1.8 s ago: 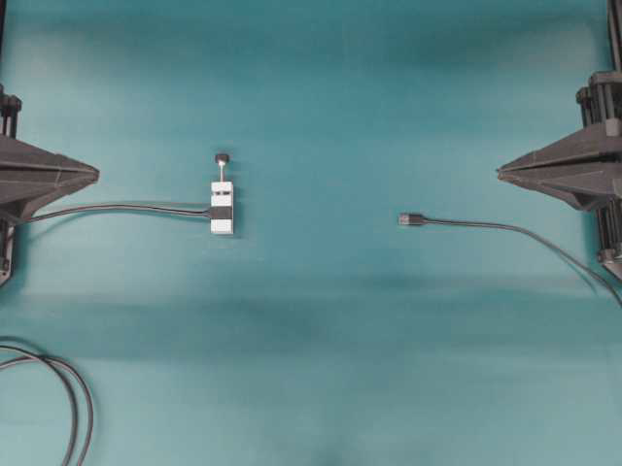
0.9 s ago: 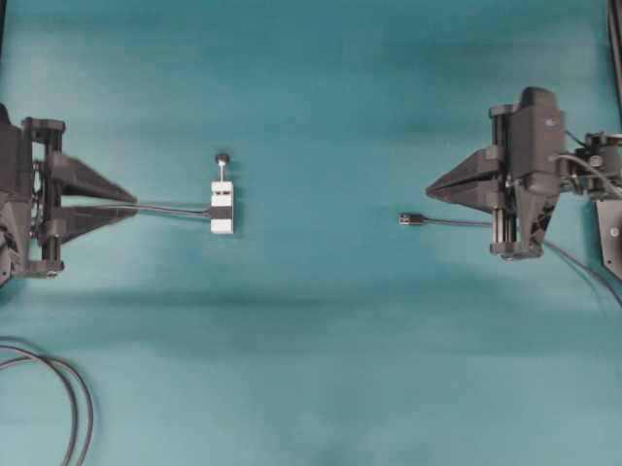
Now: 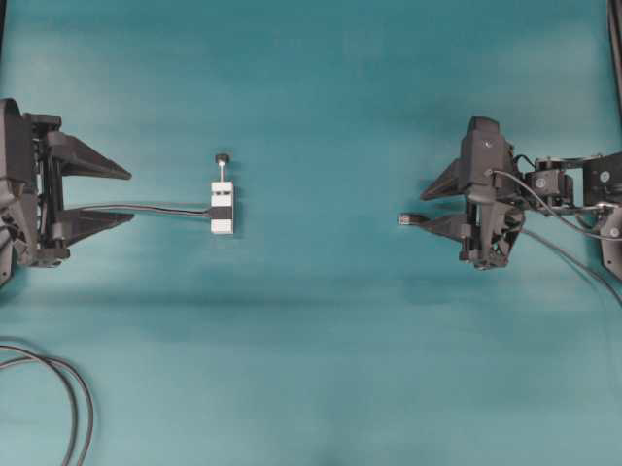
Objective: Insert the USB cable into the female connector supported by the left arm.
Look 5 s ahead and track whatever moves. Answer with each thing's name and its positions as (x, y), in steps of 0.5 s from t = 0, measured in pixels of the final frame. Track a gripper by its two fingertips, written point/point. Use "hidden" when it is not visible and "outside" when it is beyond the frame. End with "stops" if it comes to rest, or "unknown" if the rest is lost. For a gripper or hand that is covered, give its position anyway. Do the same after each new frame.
black USB cable plug: (412, 219) (412, 219) (412, 219) (410, 220) (409, 220) (404, 219) (386, 213) (368, 206) (336, 204) (300, 204) (265, 203)
robot's left gripper: (125, 170)/(129, 220) (122, 170)/(128, 219) (119, 167)/(126, 216) (119, 167)/(126, 215) (118, 164)/(126, 212) (118, 163)/(126, 211) (115, 168)/(122, 215) (117, 169)/(124, 216) (126, 171)/(133, 218) (172, 177)/(178, 221) (184, 181)/(191, 224)
robot's right gripper: (418, 227)/(422, 190) (419, 226)/(423, 189) (423, 226)/(427, 190) (420, 228)/(424, 193) (420, 226)/(421, 204) (416, 232)/(418, 213) (414, 234)/(415, 217) (381, 216)/(382, 198) (316, 211)/(318, 193) (287, 210)/(288, 192) (262, 211)/(263, 193)

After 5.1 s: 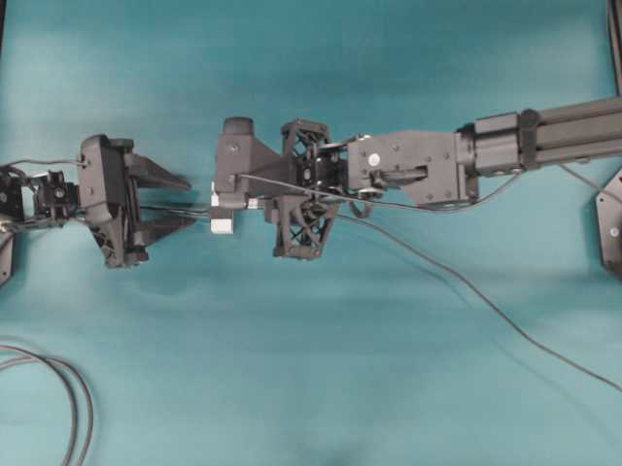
black USB cable plug: (259, 204) (257, 214) (254, 216) (249, 215) (247, 215) (245, 214) stops
robot's left gripper: (185, 181)/(191, 224) (188, 182)/(194, 225) (197, 182)/(202, 225) (203, 182)/(209, 226) (205, 182)/(210, 226) (205, 182)/(211, 226) (205, 183)/(210, 226) (204, 187)/(209, 230) (205, 190)/(209, 233) (206, 191)/(211, 234) (210, 195)/(214, 238)
robot's right gripper: (257, 211)/(259, 194) (255, 221)/(256, 203) (251, 223)/(252, 205) (246, 219)/(247, 202) (245, 220)/(245, 202) (242, 220)/(242, 203) (238, 220)/(239, 203) (233, 219)/(233, 202) (234, 221)/(234, 203) stops

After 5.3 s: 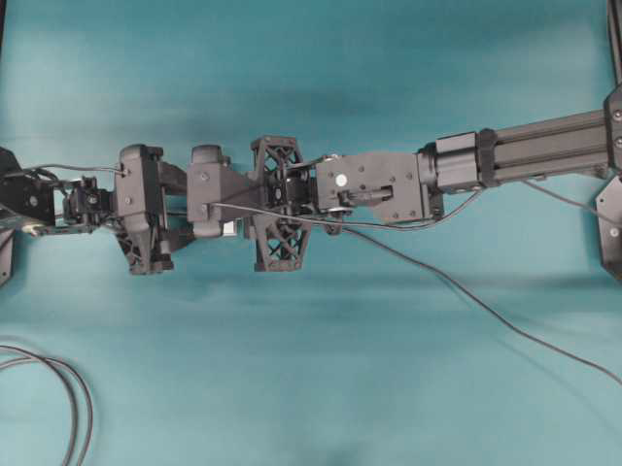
white clamp with female USB connector: (225, 204) (229, 204) (233, 205) (235, 205) stops
robot's left gripper: (212, 195)/(215, 239) (218, 196)/(222, 239) (223, 198)/(227, 241) (227, 198)/(230, 242) (227, 197)/(230, 244) (217, 207)/(218, 257) (168, 206)/(167, 259) (134, 184)/(134, 243) (111, 166)/(110, 231) (83, 142)/(83, 214) (77, 152)/(78, 221)
robot's right gripper: (234, 225)/(234, 207) (236, 225)/(235, 207) (236, 226)/(234, 208) (236, 227)/(234, 209) (238, 228)/(236, 211) (245, 251)/(239, 206) (303, 241)/(298, 193) (350, 220)/(347, 169) (407, 190)/(408, 134) (532, 191)/(529, 131) (530, 207)/(529, 152)

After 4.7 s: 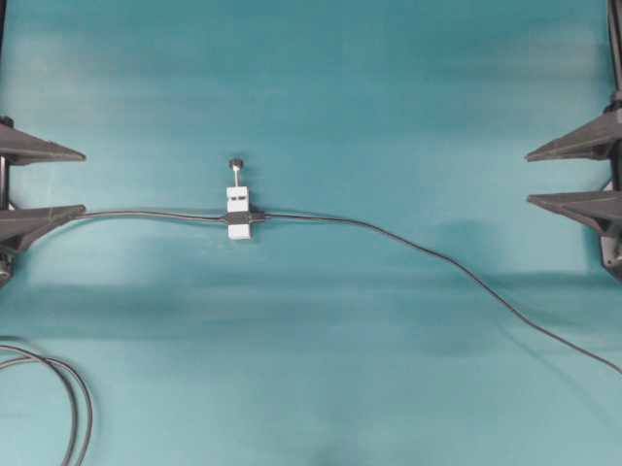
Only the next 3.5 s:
robot's left gripper: (78, 148)/(79, 218) (85, 160)/(85, 226) (89, 166)/(89, 230) (89, 166)/(89, 230) (89, 165)/(89, 230) (89, 165)/(89, 230) (94, 173)/(93, 236) (92, 176)/(90, 239)
robot's right gripper: (533, 203)/(531, 147) (527, 213)/(526, 160) stops

